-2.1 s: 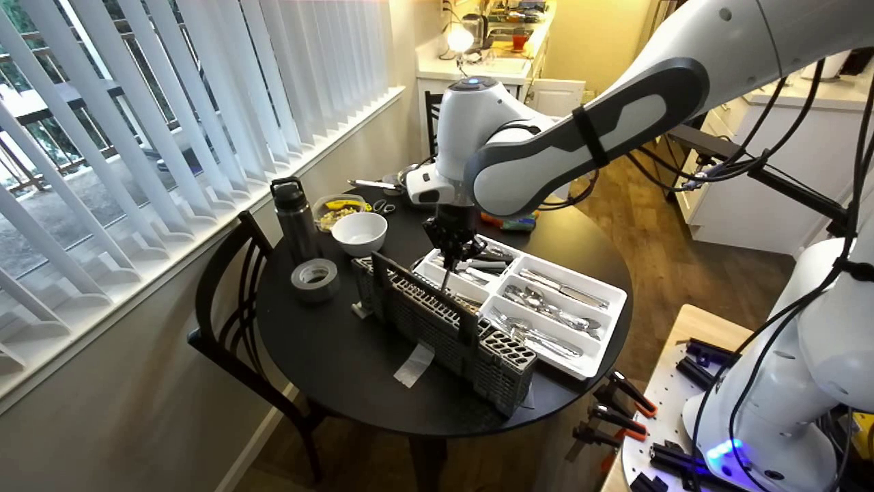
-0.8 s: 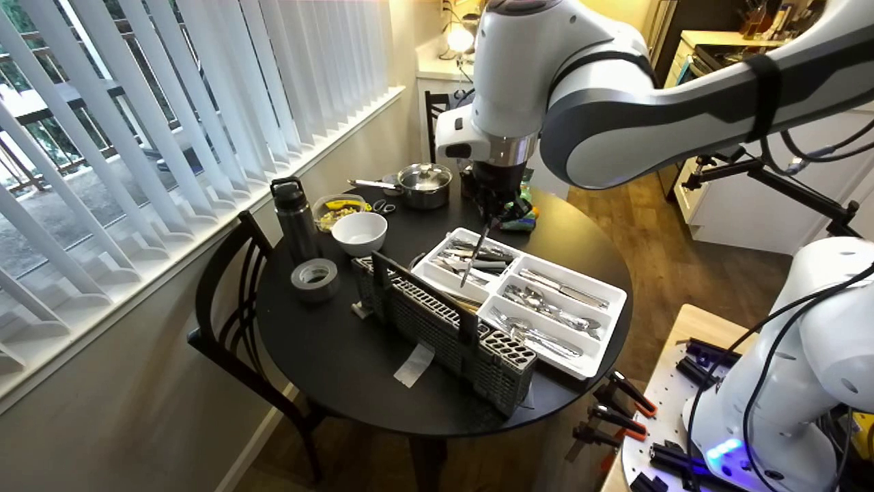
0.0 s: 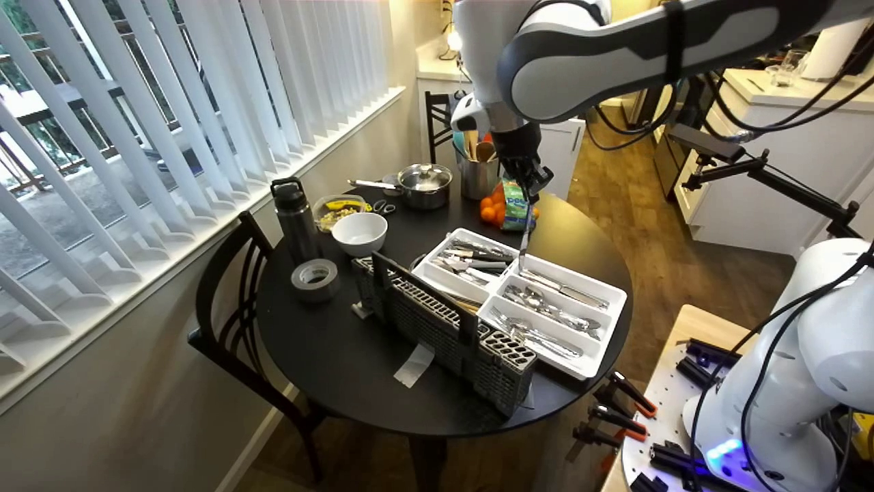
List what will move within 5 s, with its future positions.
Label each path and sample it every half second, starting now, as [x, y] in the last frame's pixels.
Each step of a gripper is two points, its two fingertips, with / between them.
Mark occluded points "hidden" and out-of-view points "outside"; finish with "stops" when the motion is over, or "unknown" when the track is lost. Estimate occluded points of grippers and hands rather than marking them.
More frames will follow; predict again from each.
silver table knife: [526, 238] [544, 240] [563, 243] [572, 246] [561, 250] [556, 256] [567, 264] [573, 275] [565, 288] stops
gripper: [531, 198]/[533, 200] [547, 211]/[548, 213] [565, 220]/[565, 221] [565, 219]/[565, 220] [553, 228]/[553, 229] [549, 235]/[549, 236] [560, 241]/[560, 242] [562, 245]/[562, 247] [554, 234]/[554, 242] [523, 217]/[526, 235] [496, 212]/[511, 238]

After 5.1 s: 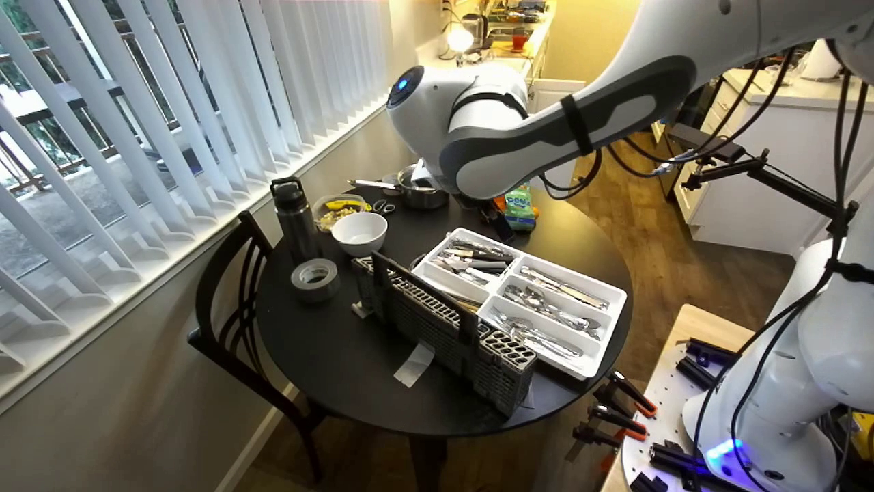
gripper: [491, 212]/[510, 240] [465, 201]/[487, 233] [454, 205]/[478, 236] [427, 222]/[456, 248] [435, 228]/[464, 250] [422, 242]/[452, 262] [409, 245]/[439, 265] [410, 257]/[430, 270] [411, 261]/[417, 265] [410, 260]/[412, 261] [404, 256]/[407, 257]

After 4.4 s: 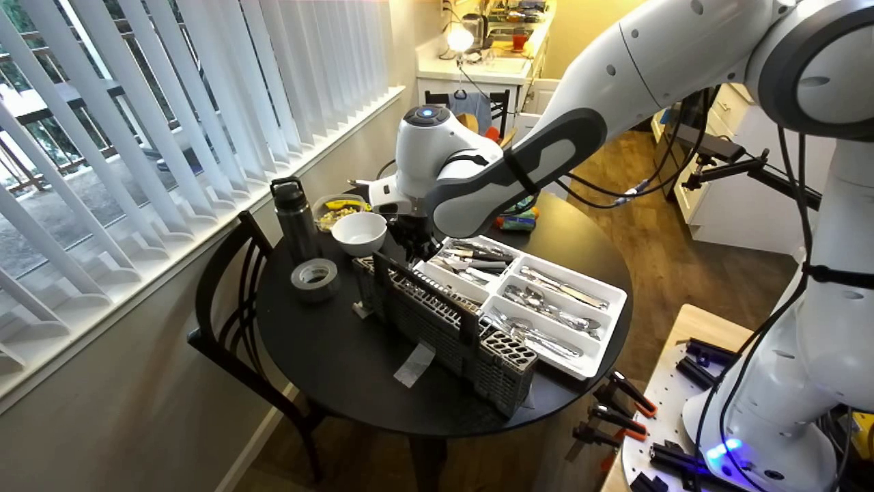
silver spoon: hidden hidden hidden [397, 267] [427, 248] [458, 230] [486, 231] [504, 259] [504, 268] [504, 277] [517, 283]
gripper: [410, 260]/[412, 261] [408, 258]/[410, 259] [394, 255]/[397, 257] [392, 242]/[395, 243] [406, 207]/[409, 210] [440, 193]/[443, 196] [484, 198]/[486, 200] [492, 234]/[494, 237] [489, 244]/[490, 246] [488, 246]/[490, 248] [503, 256]/[505, 258]

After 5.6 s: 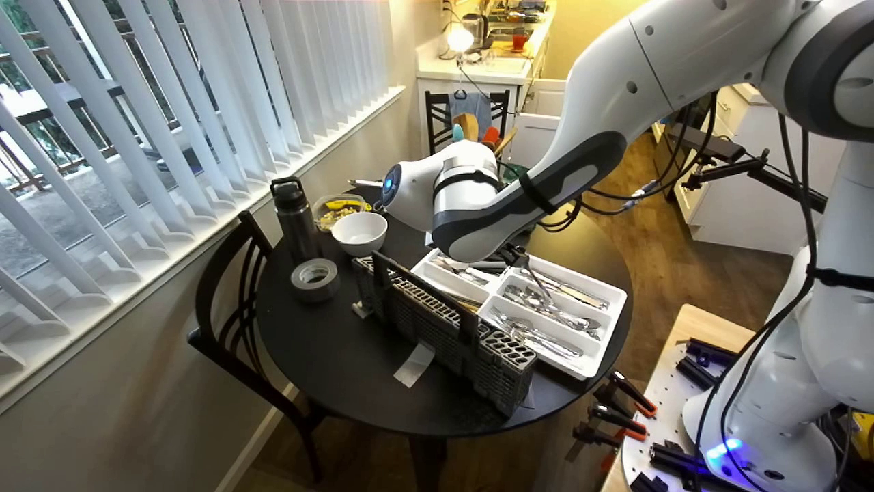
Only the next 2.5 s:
silver spoon: [539, 286] [553, 293] [566, 300] [563, 308] stops
gripper: [521, 255]/[523, 257] [541, 256]/[543, 258] [547, 270]/[548, 272] [546, 275]/[550, 279] [539, 271]/[551, 284] [528, 267]/[546, 286]

